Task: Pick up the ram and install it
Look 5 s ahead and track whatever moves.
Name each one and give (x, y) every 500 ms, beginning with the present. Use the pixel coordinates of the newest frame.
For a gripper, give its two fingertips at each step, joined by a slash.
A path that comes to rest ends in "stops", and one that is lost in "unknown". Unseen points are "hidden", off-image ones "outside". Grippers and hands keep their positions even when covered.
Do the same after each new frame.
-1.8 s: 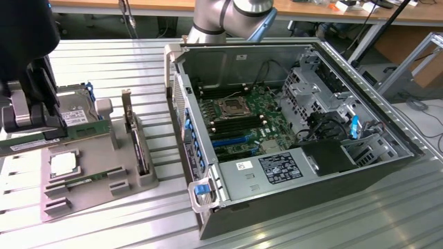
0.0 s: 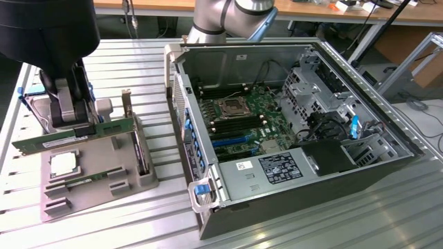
green RAM stick: (75, 136) (80, 136) (85, 135) (90, 135) (95, 135) (99, 134) (104, 134) (107, 133) (111, 133) (116, 133) (121, 131)
gripper: (86, 130)/(86, 132) (90, 130)/(90, 131) (96, 130)/(96, 131) (101, 129)/(101, 130) (105, 129)/(105, 130) (108, 129)/(108, 130) (112, 128)/(112, 130) (117, 128)/(117, 129) (120, 128)/(121, 129) (123, 128)/(124, 129) (130, 127)/(131, 129)

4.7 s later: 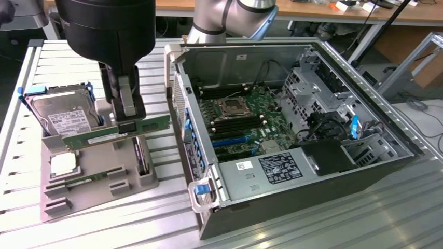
green RAM stick: (118, 133) (123, 129) (129, 125) (134, 122) (139, 121) (145, 120) (150, 120) (156, 118) (162, 117) (167, 117) (172, 116)
gripper: (126, 128)/(126, 129) (133, 127)/(133, 128) (138, 125)/(138, 126) (141, 116)/(141, 118) (148, 115)/(148, 116) (152, 115)/(153, 116) (157, 114)/(157, 115) (162, 114)/(163, 115) (168, 113)/(168, 114) (173, 113)/(173, 114) (177, 112)/(177, 114)

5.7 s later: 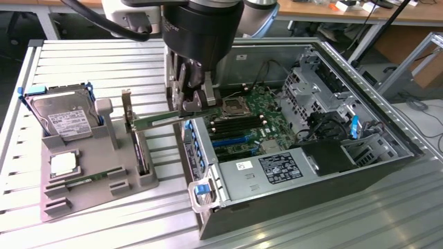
green RAM stick: (179, 116) (183, 116) (188, 115) (193, 114) (197, 114) (201, 113) (206, 113) (210, 113) (212, 112) (214, 112) (216, 112)
gripper: (183, 112)/(184, 113) (189, 111)/(190, 112) (193, 111)/(193, 112) (198, 110)/(198, 111) (203, 110)/(204, 111) (207, 109)/(208, 110) (211, 109)/(212, 110) (214, 109)/(215, 110) (217, 108)/(218, 109) (220, 108)/(220, 109) (222, 108)/(222, 109)

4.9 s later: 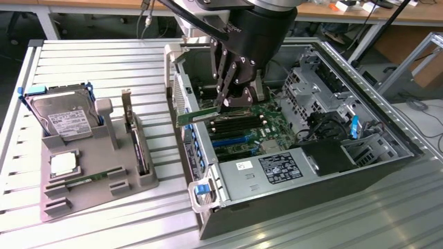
green RAM stick: (216, 112) (218, 111) (220, 111) (221, 111) (223, 111) (225, 111) (228, 110) (232, 110) (237, 110) (239, 109) (244, 109)
gripper: (222, 108)/(222, 109) (223, 108)/(224, 109) (225, 108)/(226, 109) (227, 108)/(227, 109) (229, 108)/(229, 109) (230, 107)/(231, 108) (233, 107)/(234, 108) (237, 107)/(237, 108) (241, 106)/(242, 107) (244, 106)/(245, 107) (249, 105)/(249, 106)

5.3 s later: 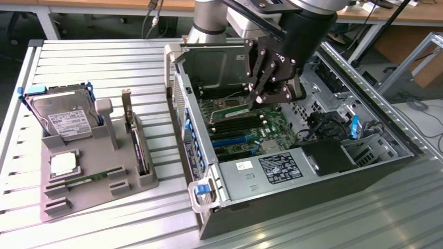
green RAM stick: (247, 109) (251, 108) (255, 108) (258, 108) (262, 107) (268, 107) (274, 106) (280, 105) (287, 104) (291, 104) (294, 103)
gripper: (251, 105)/(252, 106) (256, 105)/(256, 106) (260, 104)/(261, 105) (263, 104)/(264, 105) (268, 103)/(268, 104) (273, 103)/(273, 104) (278, 102)/(279, 103) (283, 101)/(284, 102) (291, 101)/(291, 102) (294, 100)/(295, 101) (299, 100)/(299, 101)

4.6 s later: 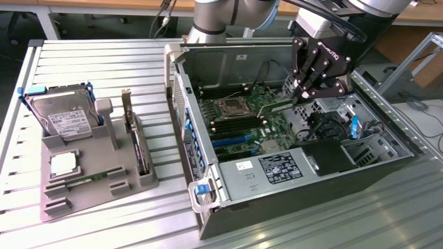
green RAM stick: (291, 104) (295, 102) (298, 100) (300, 96) (302, 92) (301, 89) (299, 86) (297, 84) stops
gripper: (295, 100)/(296, 101) (300, 99)/(300, 100) (301, 96)/(302, 96) (303, 91)/(304, 92) (304, 89)/(305, 90) (305, 86)/(305, 87) (303, 83)/(304, 83) (302, 81)/(302, 82) (300, 78)/(300, 79) stops

